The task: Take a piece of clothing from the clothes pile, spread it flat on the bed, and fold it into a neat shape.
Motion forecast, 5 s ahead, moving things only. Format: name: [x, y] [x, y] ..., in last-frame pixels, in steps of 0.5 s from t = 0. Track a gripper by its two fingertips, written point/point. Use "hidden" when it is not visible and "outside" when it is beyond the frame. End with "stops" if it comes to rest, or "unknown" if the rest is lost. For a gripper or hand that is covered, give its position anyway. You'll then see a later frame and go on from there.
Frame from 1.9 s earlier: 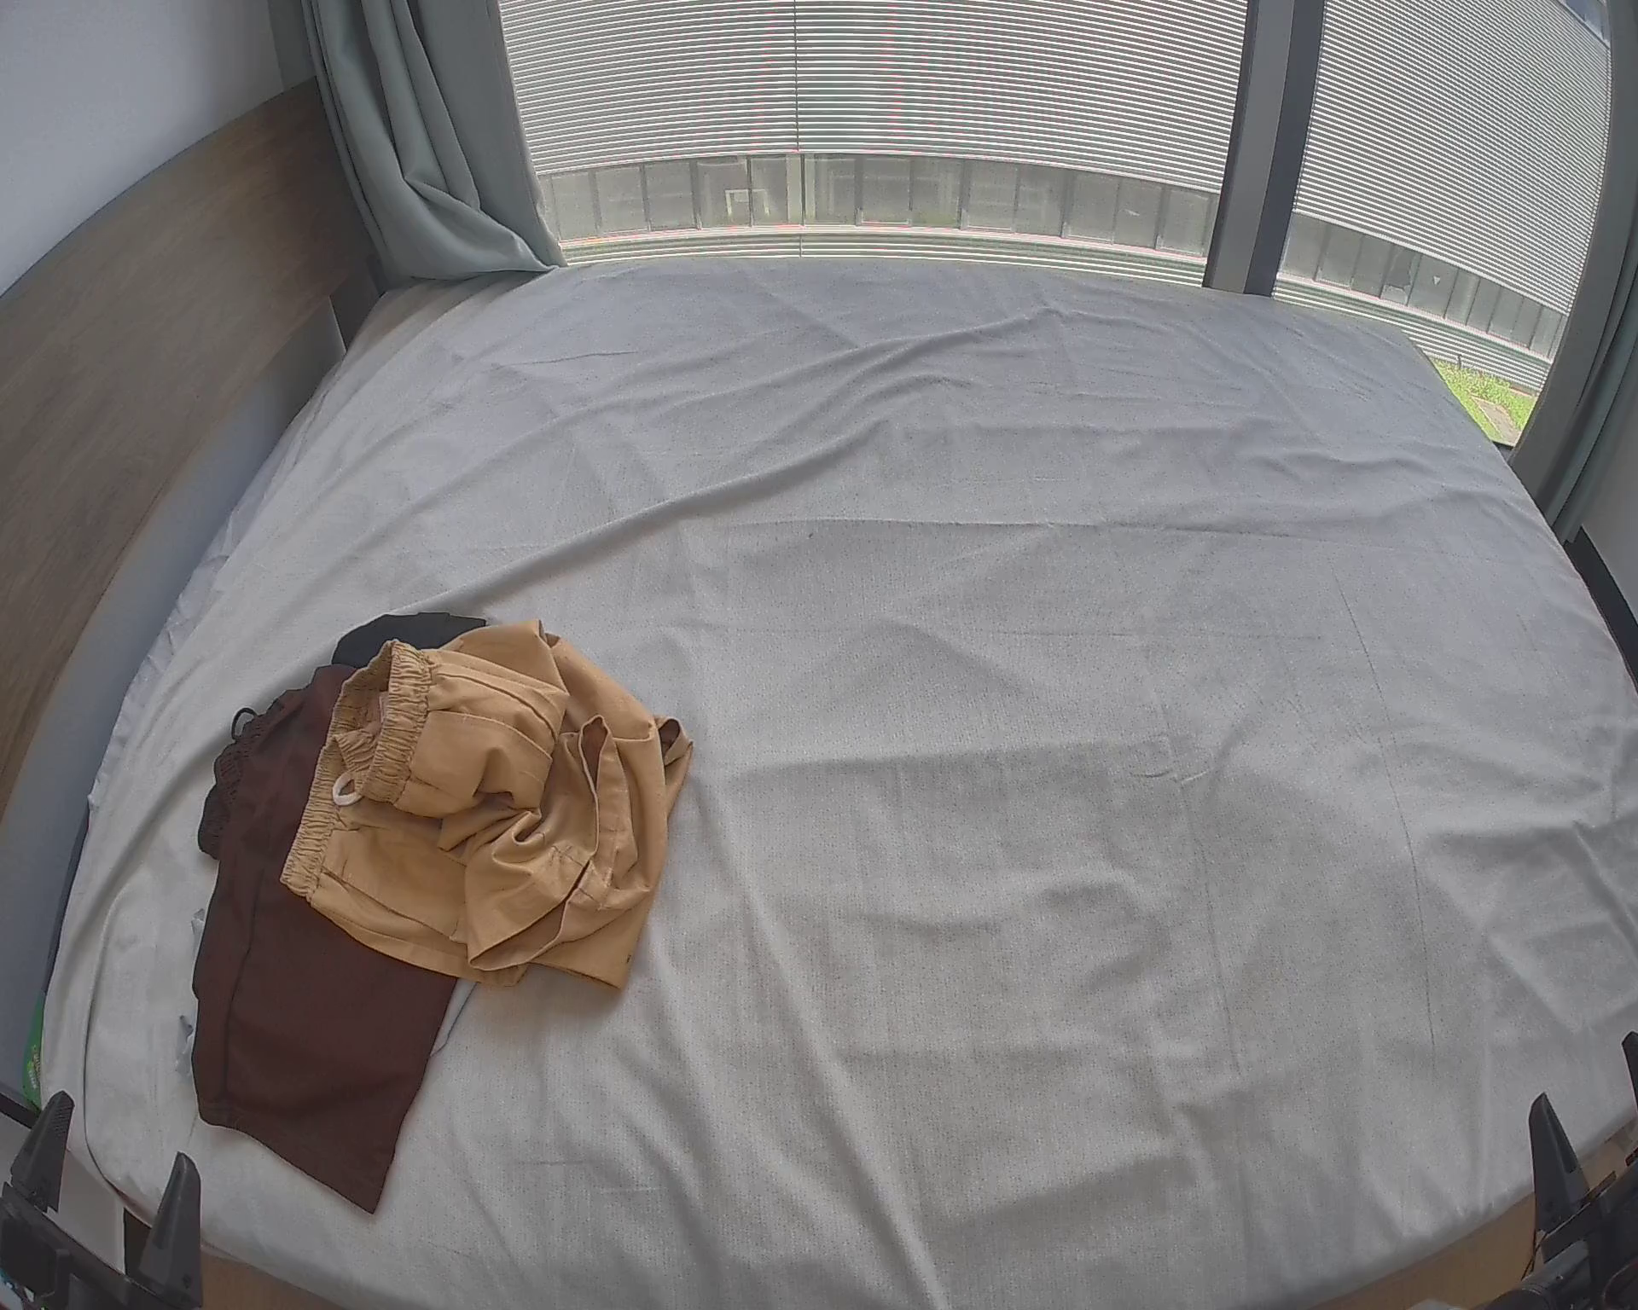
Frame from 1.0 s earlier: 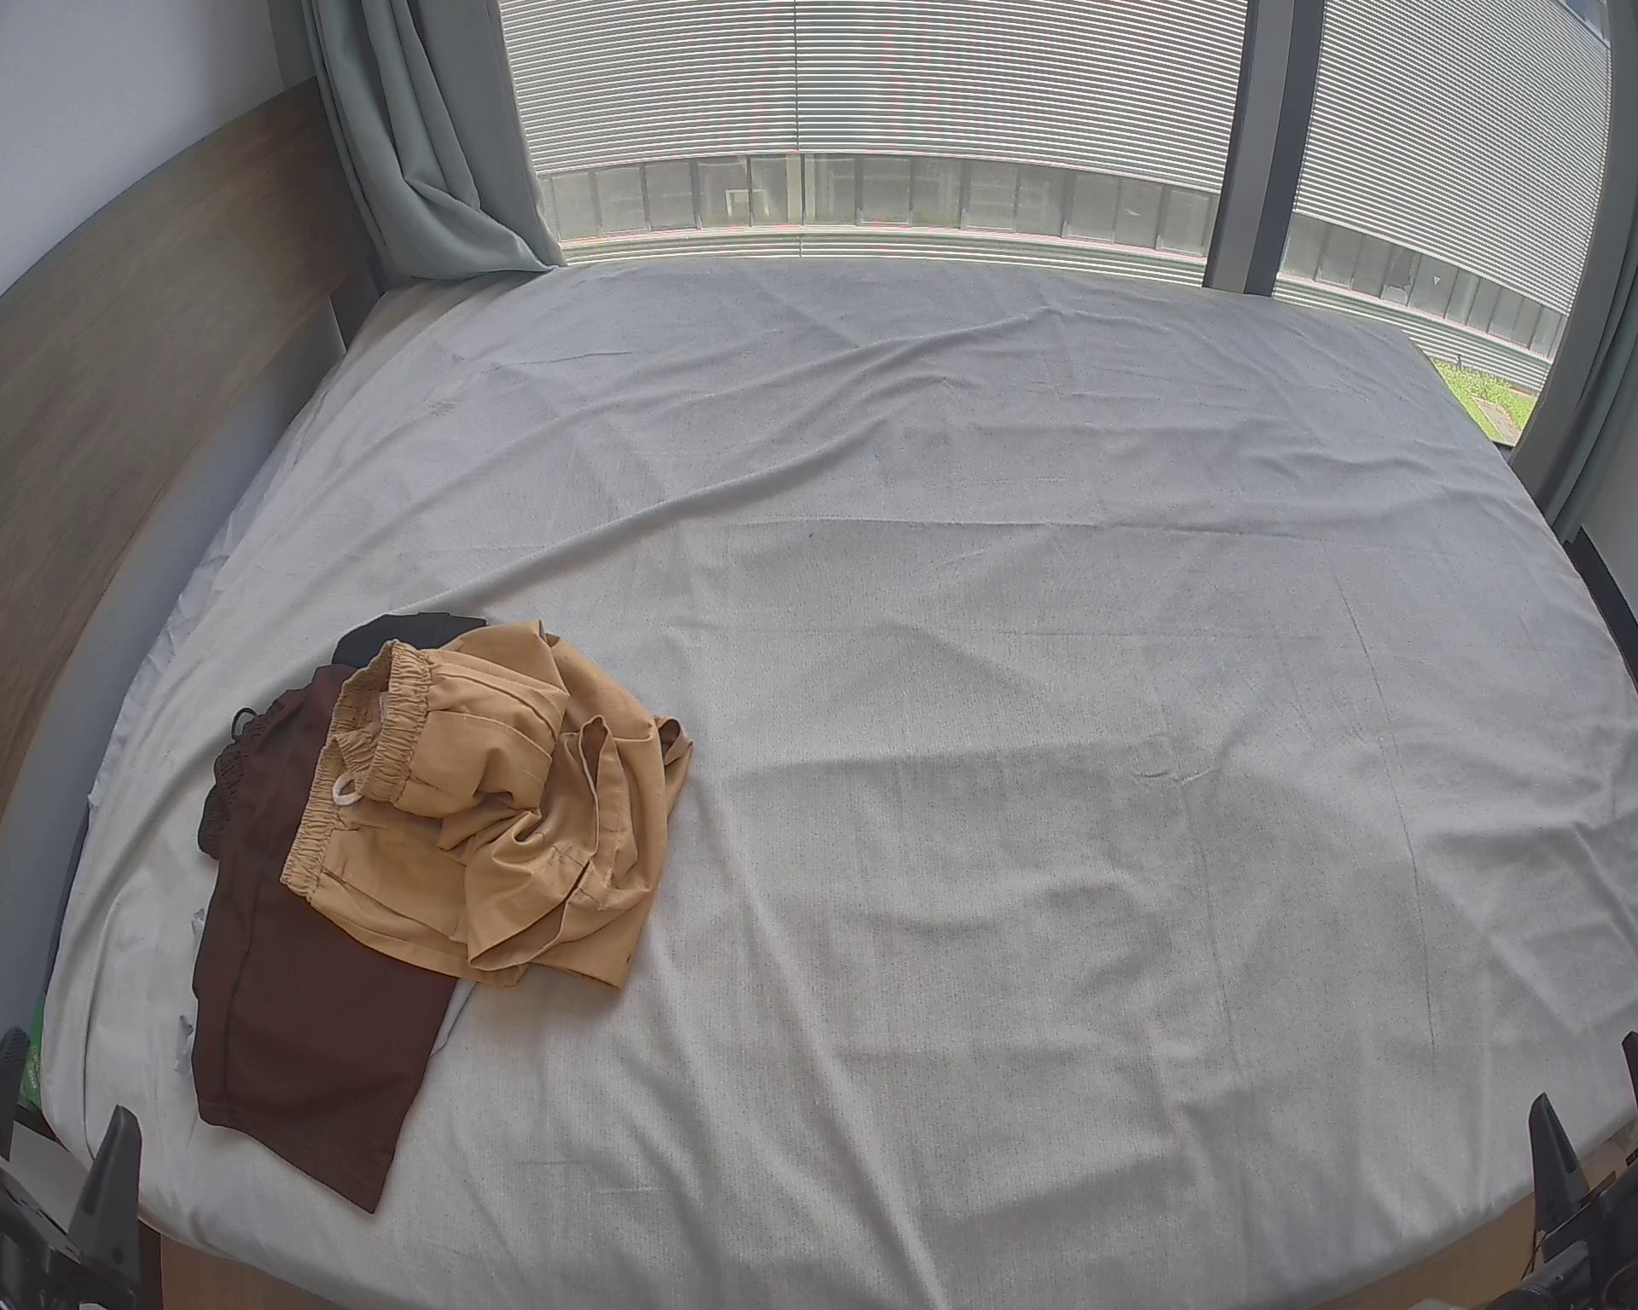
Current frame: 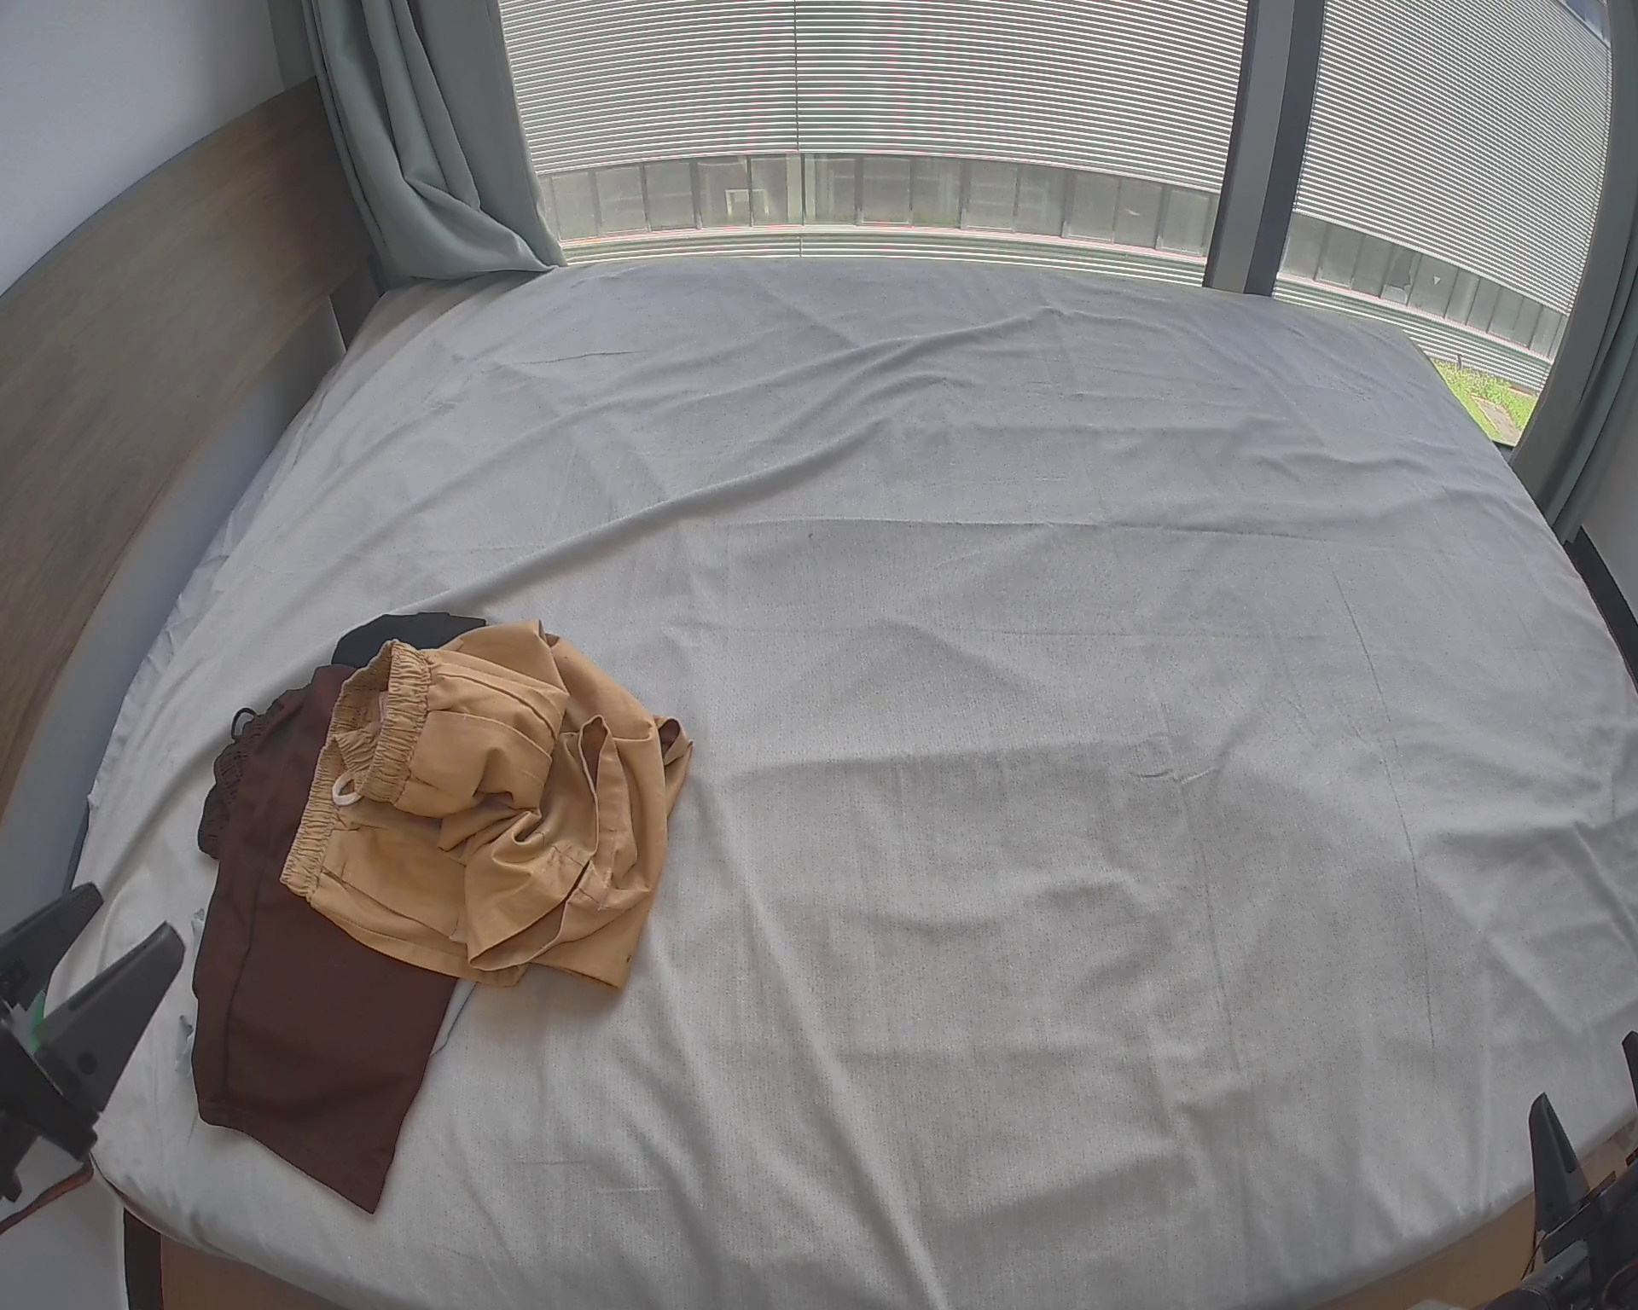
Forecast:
robot's left gripper: [98, 895]/[173, 940] [206, 820]/[299, 837] [245, 787]/[331, 784] [273, 755]/[354, 742] [303, 723]/[383, 704] [337, 721]/[415, 701] [363, 722]/[440, 702] [399, 714]/[475, 699] [421, 717]/[498, 704] [460, 710]/[465, 710] [447, 730]/[451, 730]

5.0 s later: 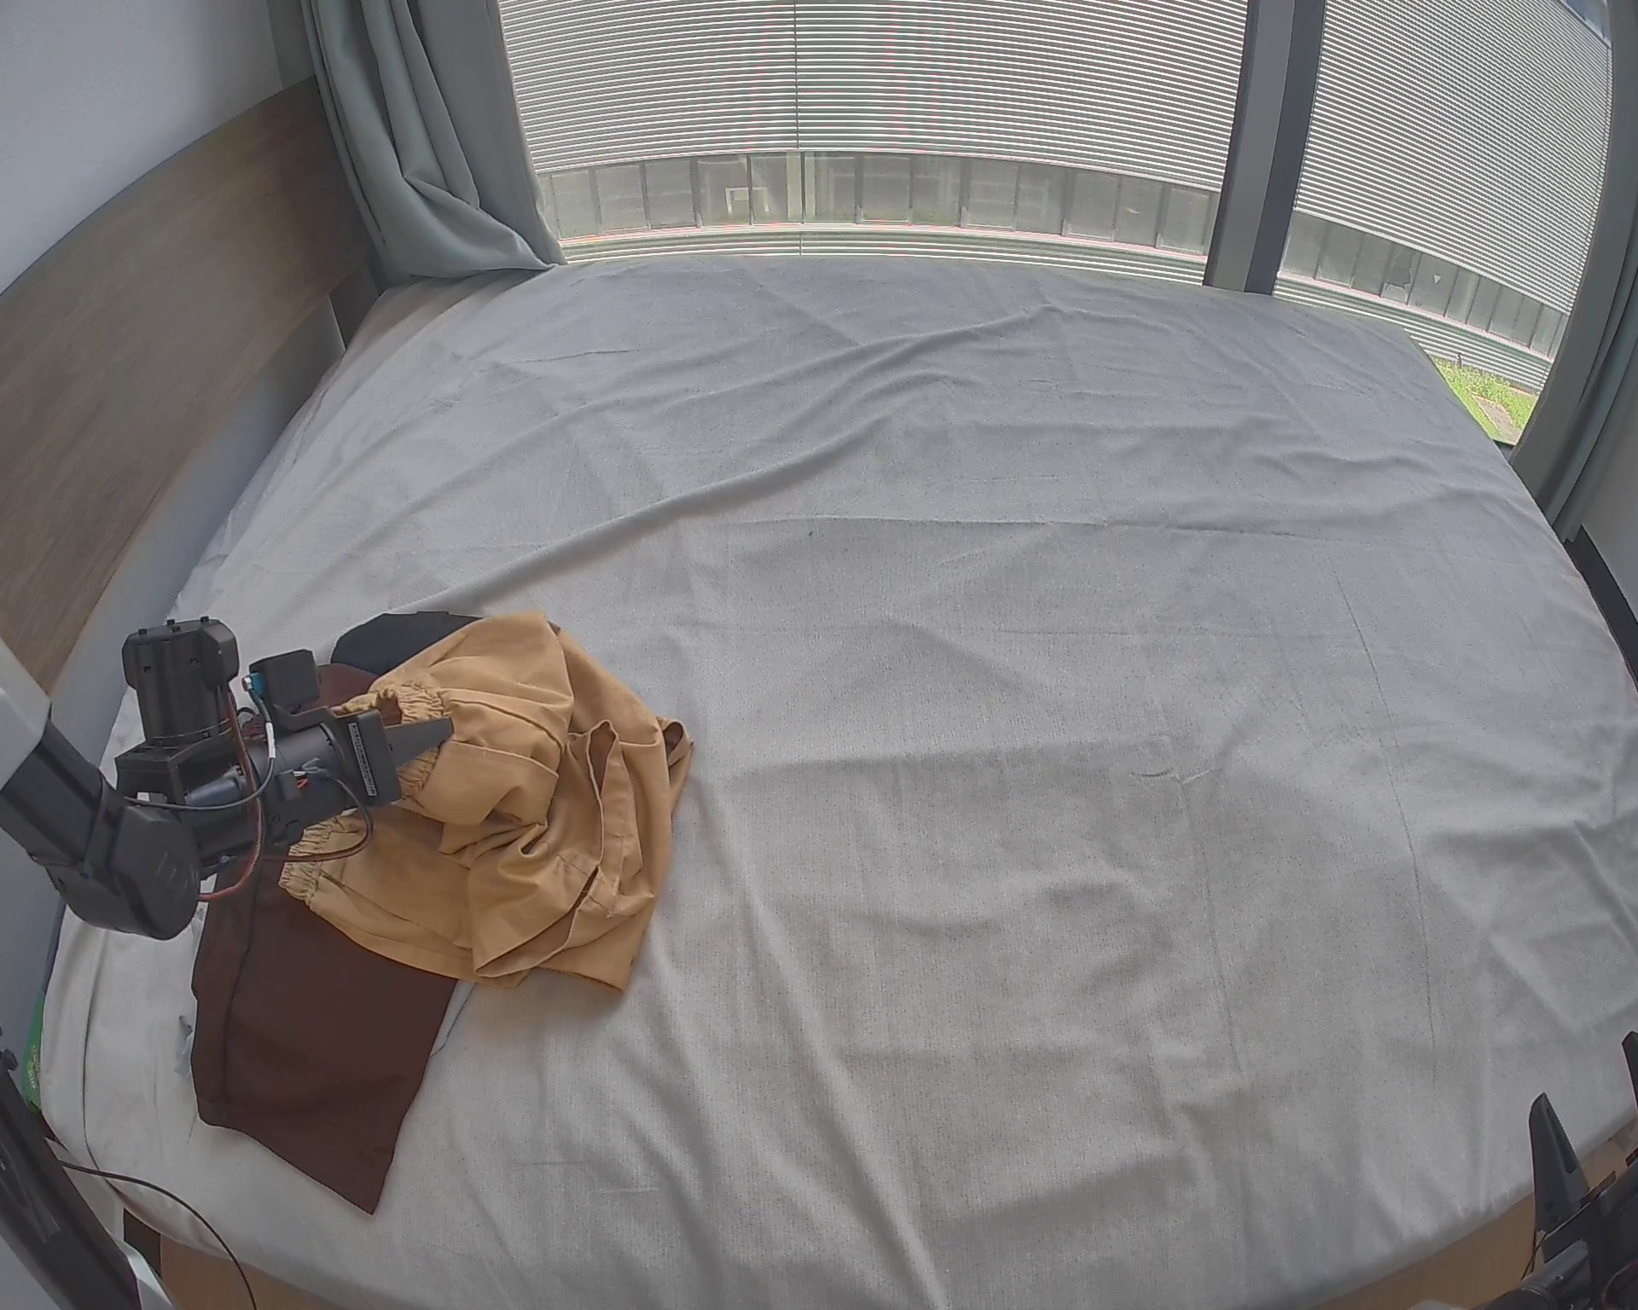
tan drawstring shorts: [499, 806] [504, 811] [507, 814] [516, 810] [539, 805] [598, 793] [696, 789] [788, 819] [878, 857] [944, 869] [1005, 874]
robot's left gripper: [447, 730]/[451, 730] [437, 754]/[441, 754] [445, 769]/[450, 768] [467, 717]/[470, 712] [488, 604]/[490, 596] [559, 549]/[561, 540] [695, 511]/[698, 501] [938, 560]/[944, 551] [1121, 652]/[1128, 646] [1301, 675]/[1308, 668] [1477, 461]/[1483, 448]

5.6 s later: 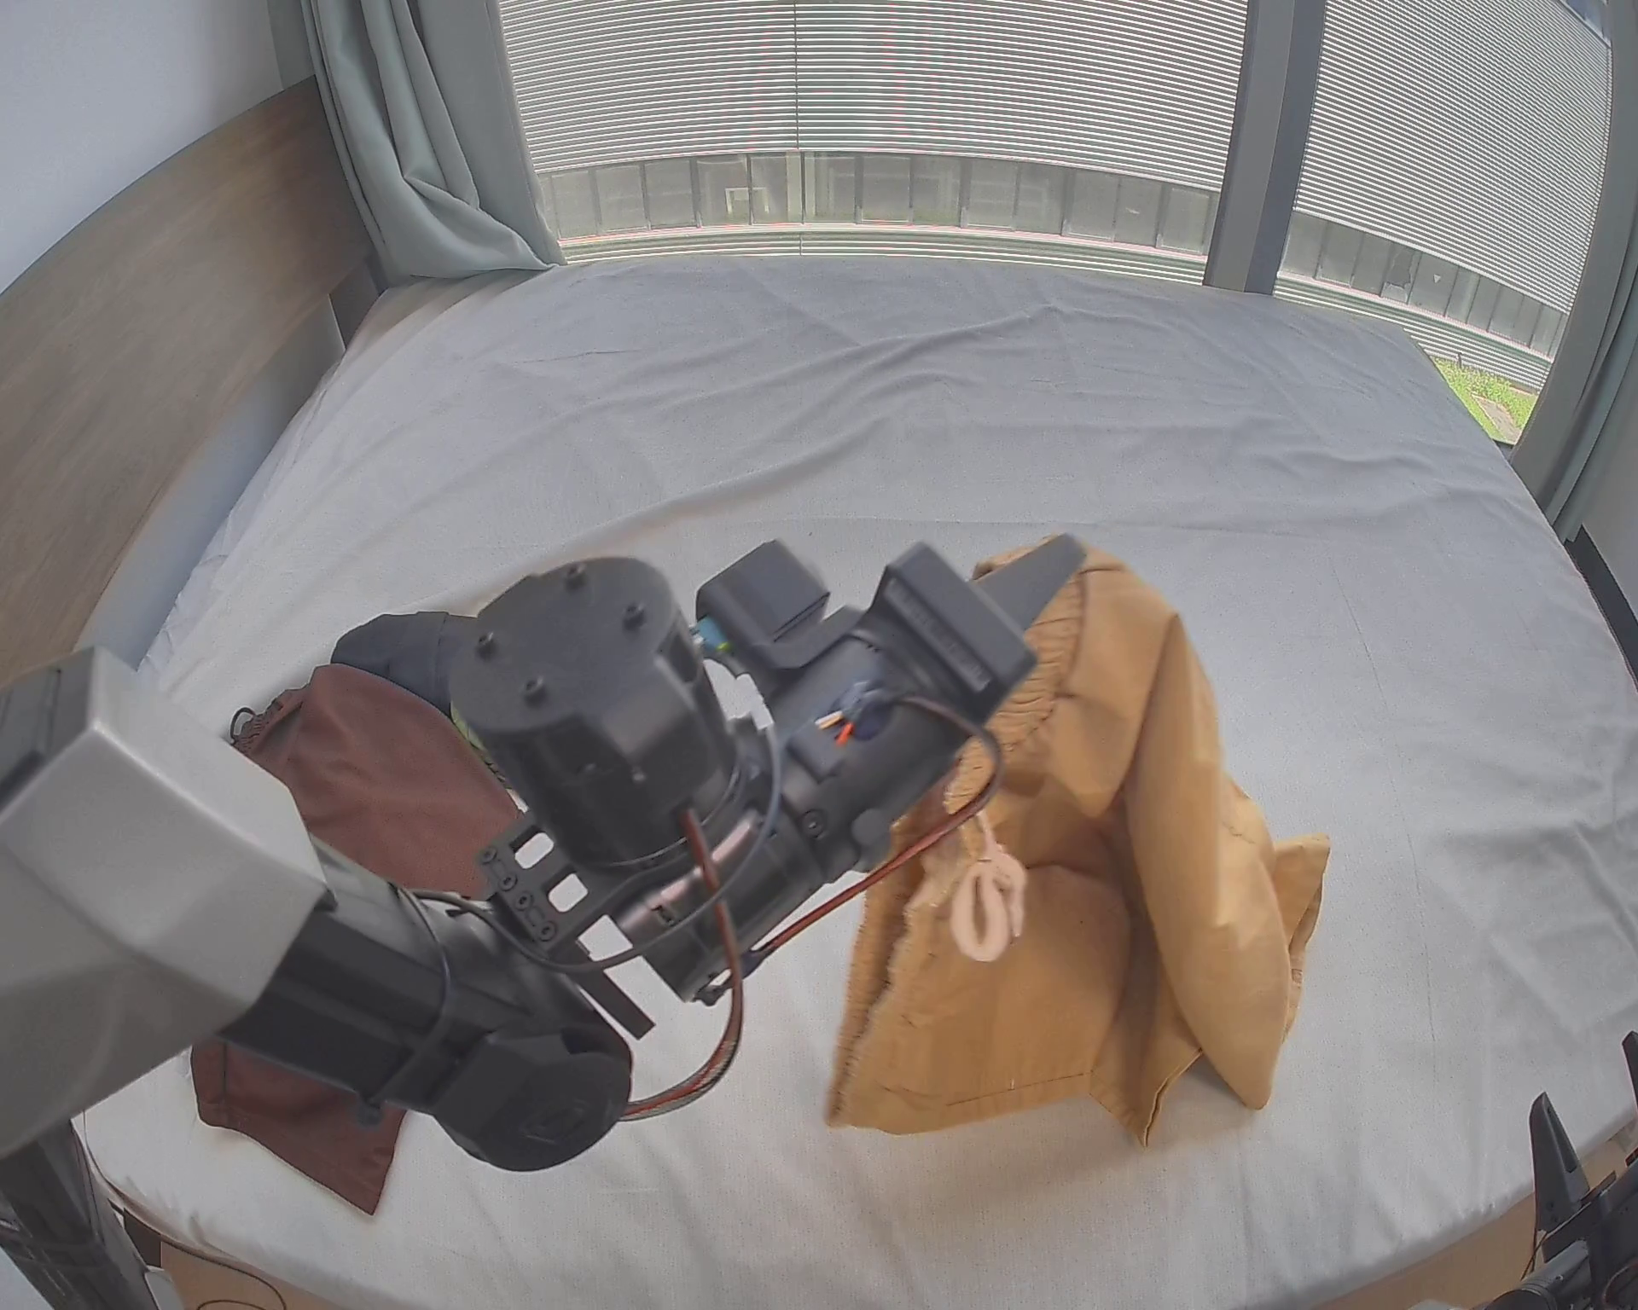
tan drawstring shorts: [1077, 880] [1022, 910] [992, 917] [950, 926] [901, 924] stops
robot's left gripper: [1067, 561]/[1073, 553] [882, 713]/[887, 709] [747, 742]/[752, 738] [633, 805]/[638, 804] [560, 790]/[565, 788] stops
robot's right gripper: [1543, 1096]/[1629, 1036] [1543, 1096]/[1629, 1036] [1543, 1096]/[1629, 1036] [1542, 1096]/[1629, 1036] [1542, 1096]/[1629, 1036] [1542, 1096]/[1629, 1036] [1541, 1098]/[1629, 1034] outside outside [1512, 890]/[1583, 840] [1425, 914]/[1485, 864]

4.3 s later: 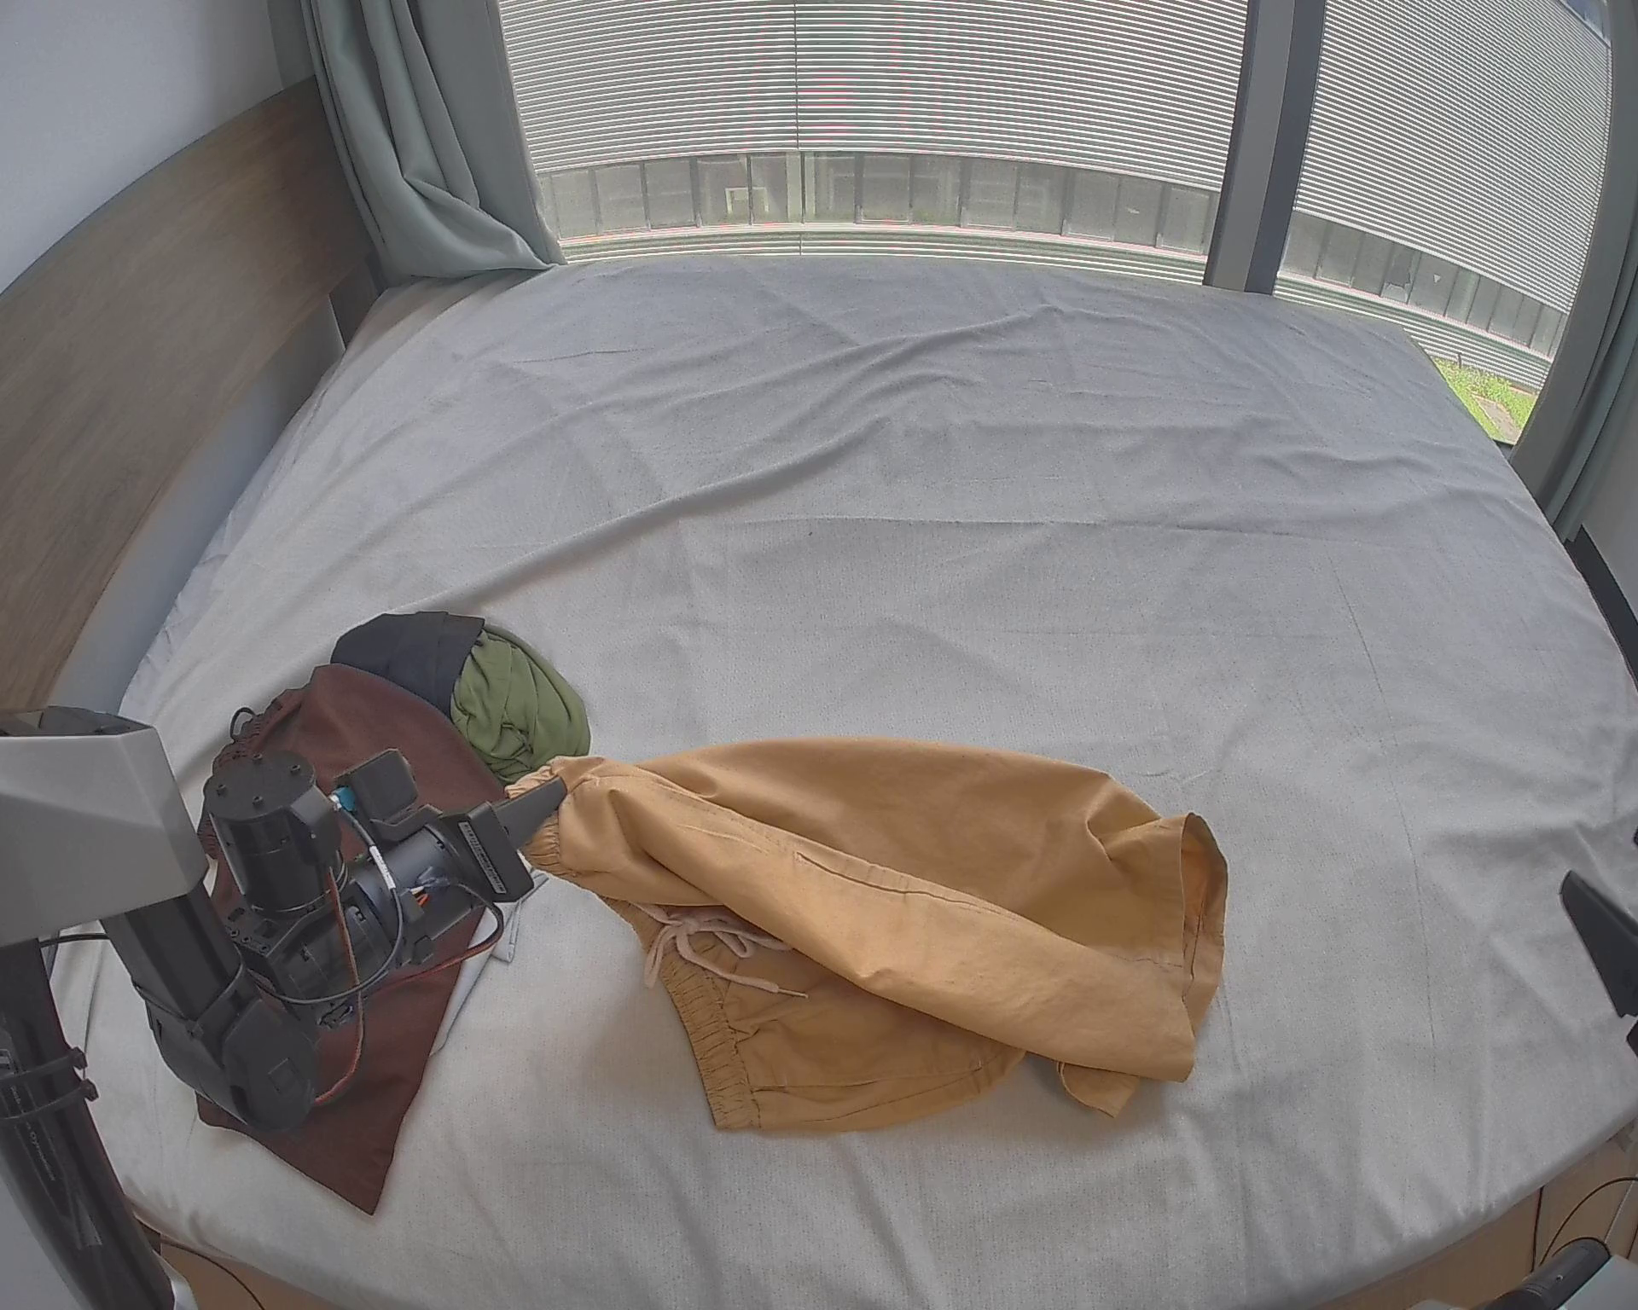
robot's left gripper: [557, 791]/[562, 790] [559, 790]/[565, 788] [563, 784]/[569, 783] [564, 774]/[570, 774] [575, 775]/[581, 774] stops
robot's right gripper: [1570, 874]/outside [1454, 904]/[1518, 854] [1395, 915]/[1449, 867] [1341, 897]/[1384, 880] [1282, 889]/[1330, 896] [1238, 860]/[1284, 889] [1198, 890]/[1246, 925] [1169, 908]/[1218, 942] [1139, 922]/[1187, 956] [1115, 933]/[1161, 965] [1132, 943]/[1149, 954]

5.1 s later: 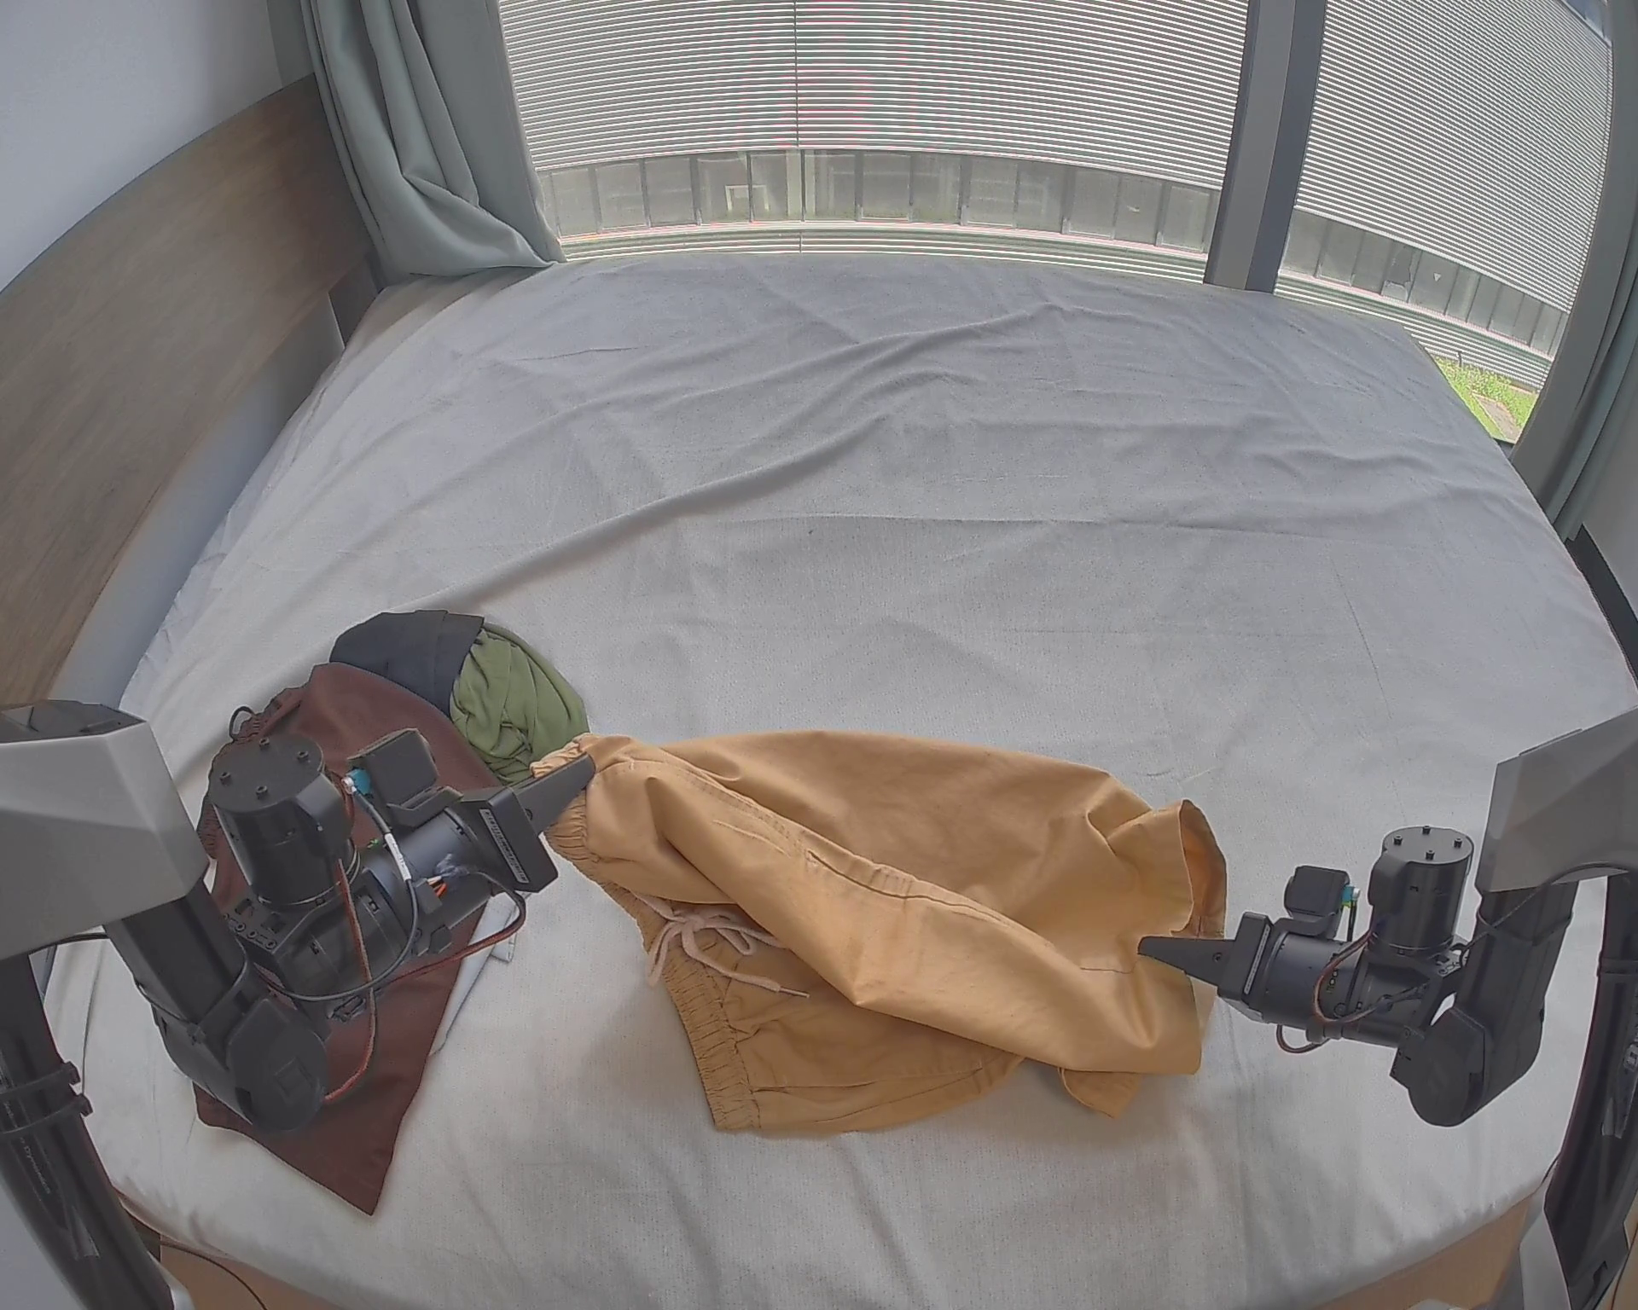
tan drawstring shorts: [893, 916] [893, 917] [893, 918] [893, 919] [893, 919] [893, 917] [891, 910] [876, 898] [856, 873] [841, 857] [838, 853]
robot's left gripper: [585, 769]/[590, 768] [586, 769]/[591, 768] [583, 767]/[588, 766] [583, 767]/[588, 766] [586, 768]/[591, 767] [586, 767]/[591, 766] [585, 760]/[590, 759] [572, 697]/[578, 696] [551, 638]/[555, 638] [526, 621]/[530, 621] [487, 639]/[491, 640]
robot's right gripper: [1143, 940]/[1147, 944] [1186, 942]/[1187, 943] [1198, 934]/[1199, 936] [1137, 941]/[1164, 957] [1111, 945]/[1140, 959] [1117, 954]/[1126, 958] [1137, 930]/[1138, 931] [1149, 893]/[1150, 893] [1175, 841]/[1175, 841] [1192, 803]/[1193, 803] [1220, 750]/[1219, 750]

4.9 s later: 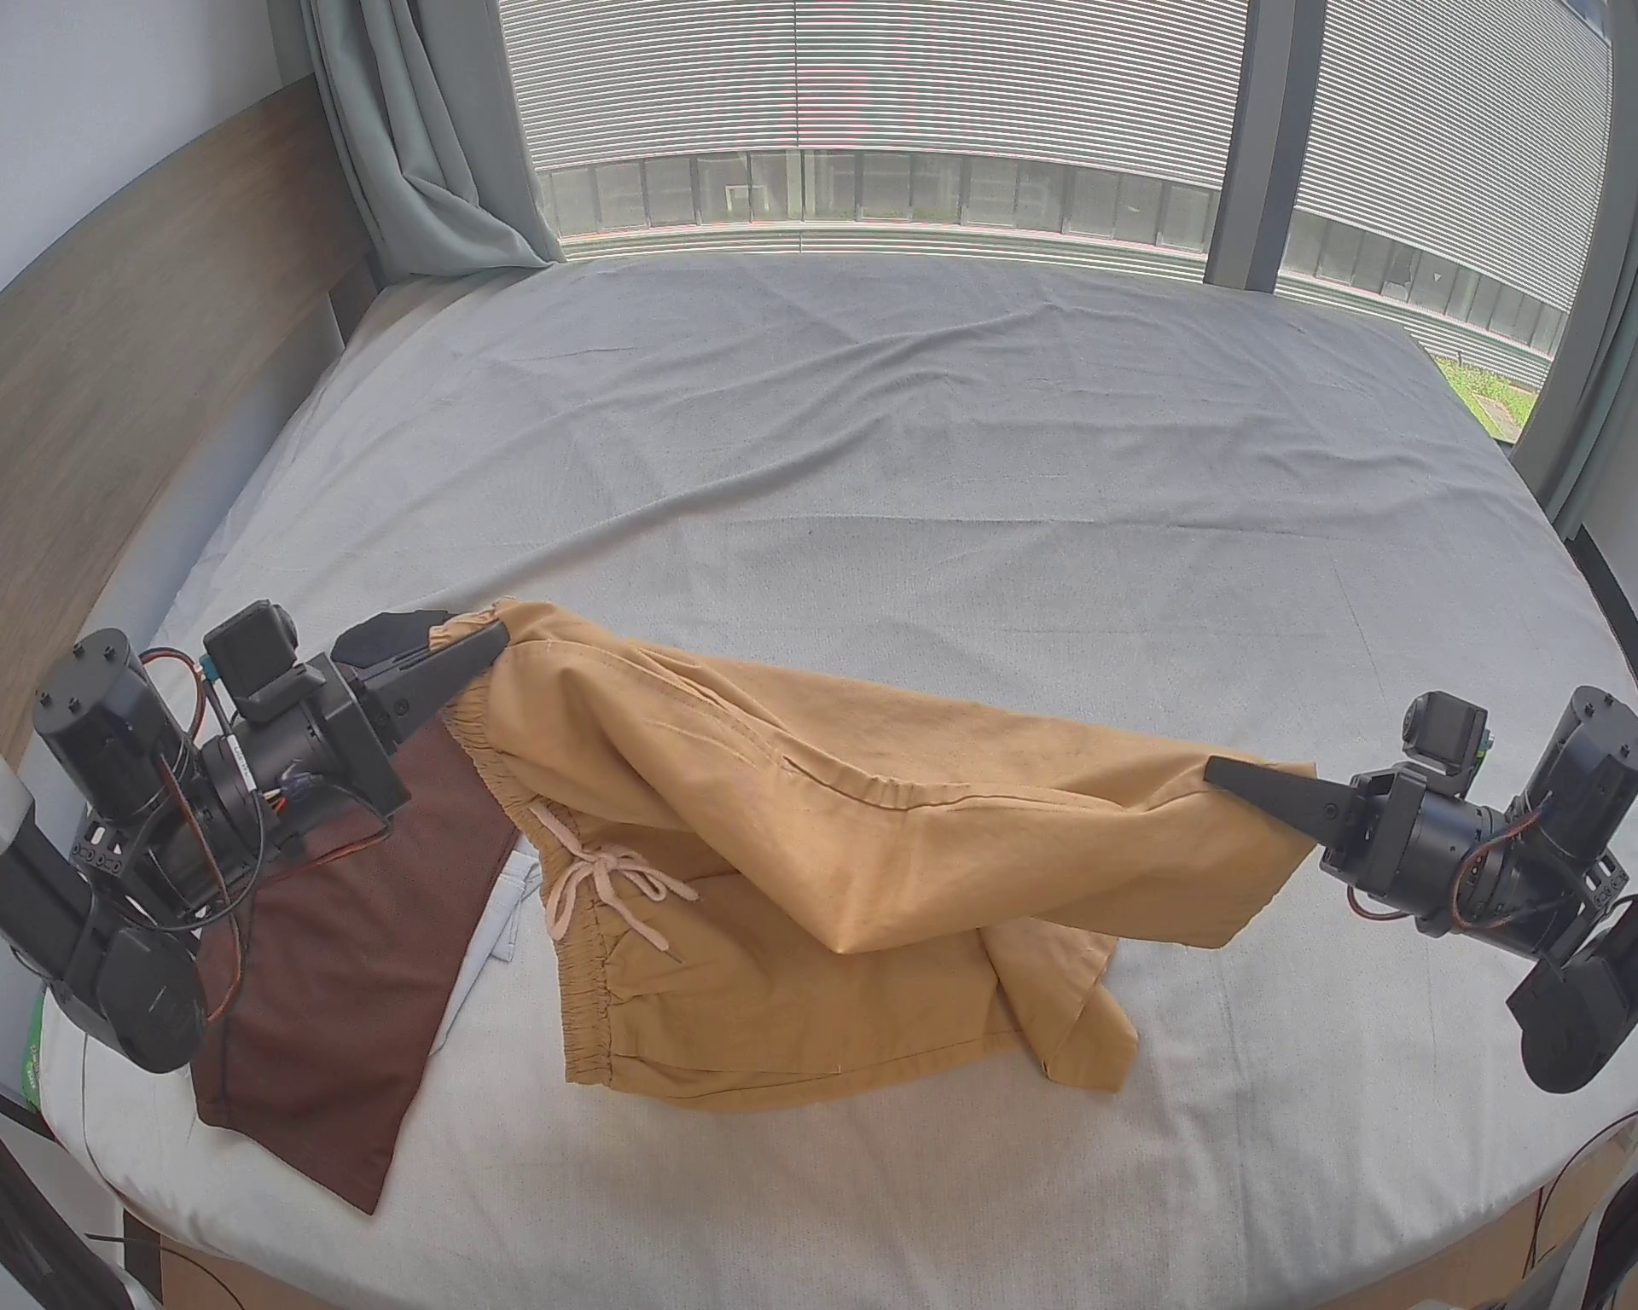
tan drawstring shorts: [837, 855] [842, 848] [846, 842] [848, 835] [850, 828] [849, 826] [845, 820] [839, 802] [832, 790] stops
robot's left gripper: [496, 634]/[500, 636] [473, 634]/[476, 636] [468, 635]/[471, 637] [461, 634]/[464, 636] [450, 629]/[453, 631] [446, 629]/[449, 631] [446, 630]/[450, 631] [457, 615]/[461, 615] [469, 582]/[474, 582] [490, 576]/[494, 575] [505, 580]/[509, 579]
robot's right gripper: [1212, 764]/[1211, 764] [1245, 711]/[1245, 712] [1273, 683]/[1273, 684] [1282, 676]/[1282, 677] [1287, 670]/[1286, 671] [1290, 669]/[1290, 670] [1262, 640]/[1262, 641] [1227, 605]/[1227, 606] [1193, 575]/[1194, 576] [1165, 556]/[1166, 557] [1149, 538]/[1150, 538]

